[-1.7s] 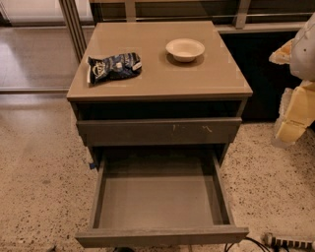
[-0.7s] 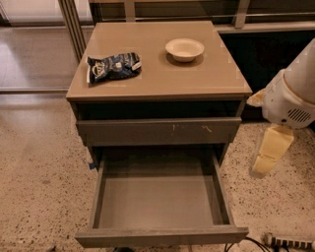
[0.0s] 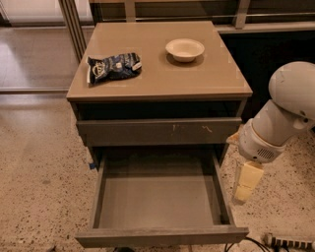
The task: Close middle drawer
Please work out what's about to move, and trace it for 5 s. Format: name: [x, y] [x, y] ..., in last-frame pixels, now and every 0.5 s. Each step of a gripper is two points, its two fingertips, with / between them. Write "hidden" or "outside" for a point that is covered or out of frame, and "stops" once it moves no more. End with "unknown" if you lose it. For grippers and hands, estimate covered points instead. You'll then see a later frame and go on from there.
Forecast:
robot gripper: [227, 141]/[237, 202] [226, 140]/[237, 202] [219, 157]/[229, 210] [209, 182]/[216, 216] [206, 195]/[210, 209] [205, 204]/[207, 208] [201, 215]/[203, 219] [193, 227]/[195, 231] [187, 237]/[189, 240] [186, 244]/[188, 246] [184, 250]/[187, 250]

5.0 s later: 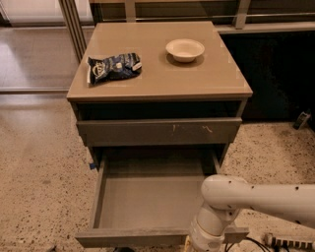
grey wooden drawer: [161, 197] [161, 197] [161, 197] [161, 197] [161, 197] [161, 196] [161, 195] [161, 194] [161, 190] [161, 186] [161, 181]
robot gripper: [184, 250]/[187, 250] [178, 250]/[180, 250] [172, 250]/[174, 250] [167, 250]/[169, 250] [164, 250]/[166, 250] [165, 248]/[167, 249] [166, 244]/[167, 247] [166, 238]/[167, 242] [167, 229]/[168, 233] [168, 220]/[169, 224] [171, 210]/[171, 214]

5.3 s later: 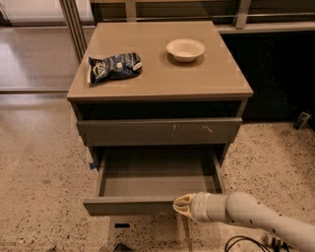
grey wooden drawer: [160, 177] [160, 176] [160, 173] [160, 171] [160, 170] [160, 168] [160, 164] [160, 164] [160, 164] [160, 163] [160, 157]
robot gripper: [173, 203]/[174, 207] [174, 200]/[174, 204] [174, 197]/[174, 200] [173, 195]/[173, 198] [167, 196]/[168, 199] [166, 192]/[166, 195] [162, 191]/[162, 195] [162, 193]/[162, 197] [162, 195]/[162, 198] [162, 188]/[162, 192] [161, 179]/[161, 183]

